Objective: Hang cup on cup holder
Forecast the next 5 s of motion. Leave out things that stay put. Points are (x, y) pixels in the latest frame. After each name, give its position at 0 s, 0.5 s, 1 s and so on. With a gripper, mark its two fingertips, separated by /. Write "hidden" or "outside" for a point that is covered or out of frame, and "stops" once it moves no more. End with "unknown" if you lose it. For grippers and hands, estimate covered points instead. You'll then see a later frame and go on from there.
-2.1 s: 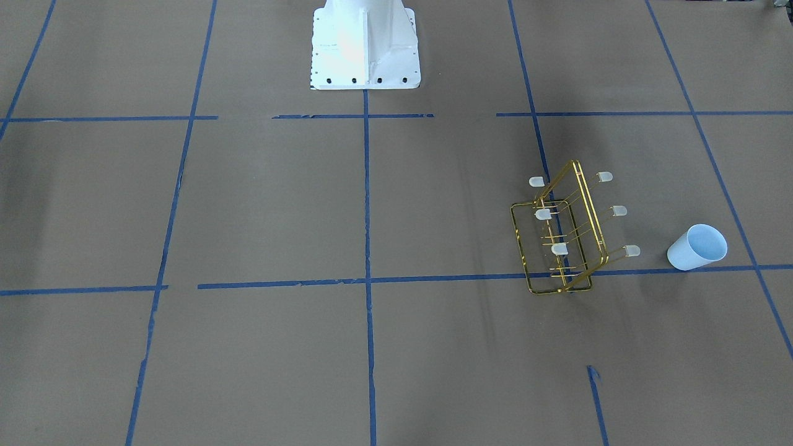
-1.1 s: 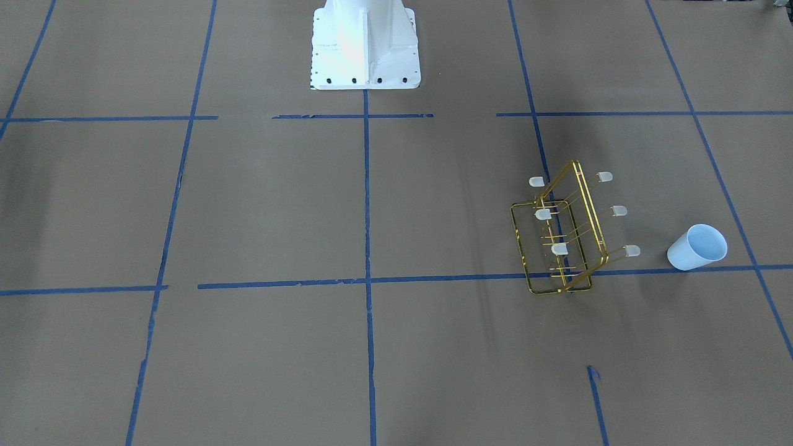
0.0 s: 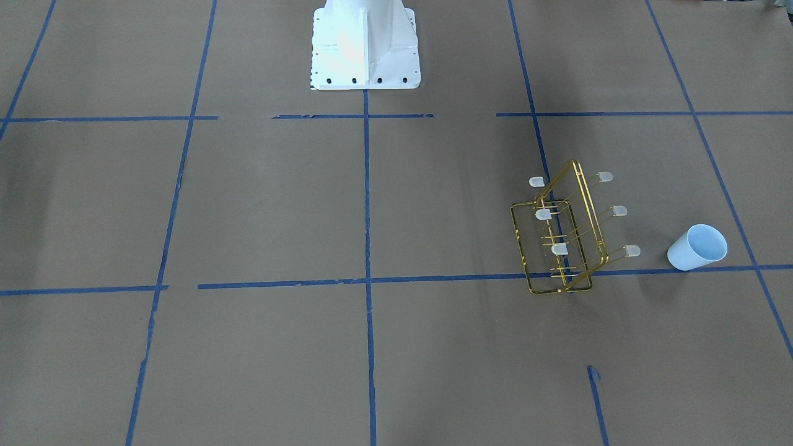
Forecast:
robot's left gripper: outside outside/(786, 148) (787, 152)/(741, 155) (749, 164)/(709, 171) (740, 181)/(705, 191) (732, 190)/(696, 201) (718, 201)/(681, 213) (713, 219)/(677, 232) (710, 228)/(673, 242) (710, 232)/(673, 247) (716, 235)/(679, 250)

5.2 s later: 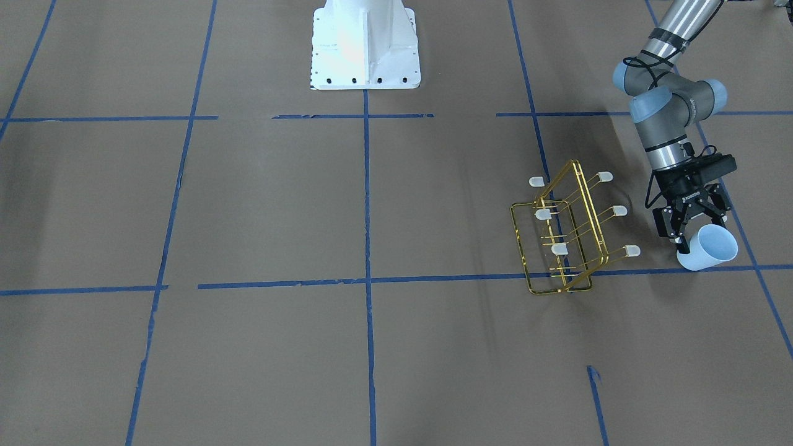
light blue cup: (708, 248) (710, 248) (723, 251) (737, 255) (751, 250) (760, 203) (762, 169) (758, 148) (754, 127) (746, 124) (718, 128)
robot's left gripper: (722, 236)/(687, 252) (722, 246)/(687, 263) (723, 249)/(689, 266) (732, 260)/(707, 274) (757, 264)/(734, 275) (761, 223)/(746, 220) (749, 185)/(763, 172) (735, 151)/(772, 136) (721, 139)/(771, 130) (716, 132)/(771, 129) (703, 132)/(756, 133)

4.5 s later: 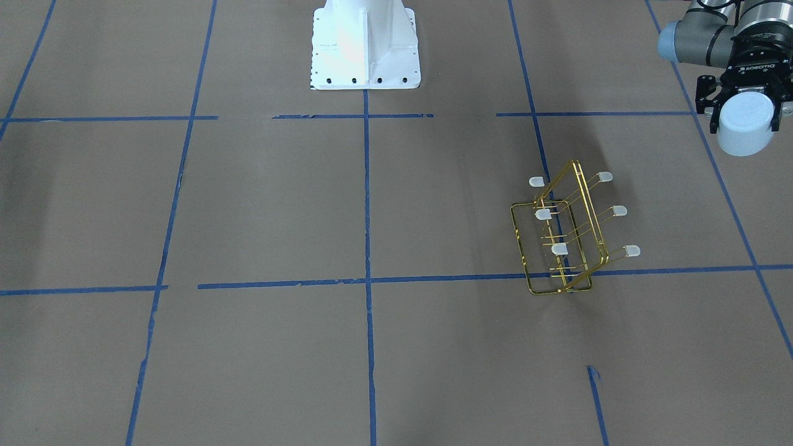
light blue cup: (746, 124) (717, 128) (688, 133) (660, 138) (636, 146) (625, 151) (622, 156) (620, 161) (618, 166) (610, 176) (601, 187)
robot's left gripper: (716, 132)/(770, 129) (702, 132)/(754, 134) (666, 138)/(713, 140) (640, 146)/(683, 149) (617, 153)/(657, 156) (609, 157)/(648, 160) (608, 160)/(647, 163) (604, 166)/(643, 169) (603, 172)/(642, 174) (601, 174)/(640, 176) (593, 171)/(645, 174)

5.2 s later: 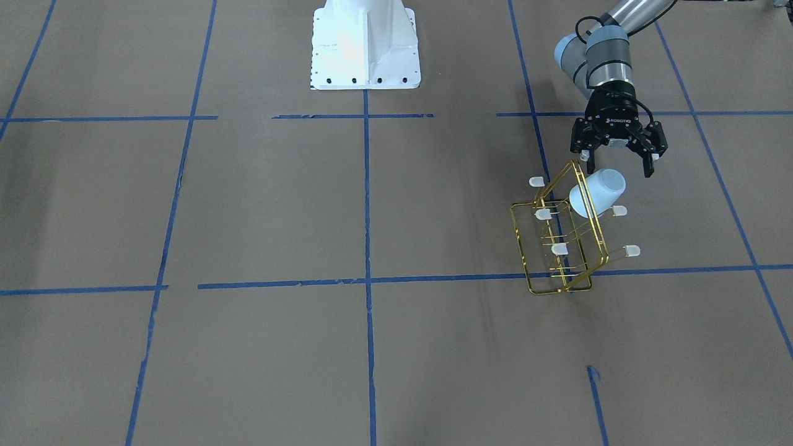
robot's left gripper: (594, 172)/(647, 175) (609, 168)/(670, 169) (643, 160)/(712, 156) (682, 174)/(737, 169) (746, 183)/(774, 181) outside outside outside outside outside outside

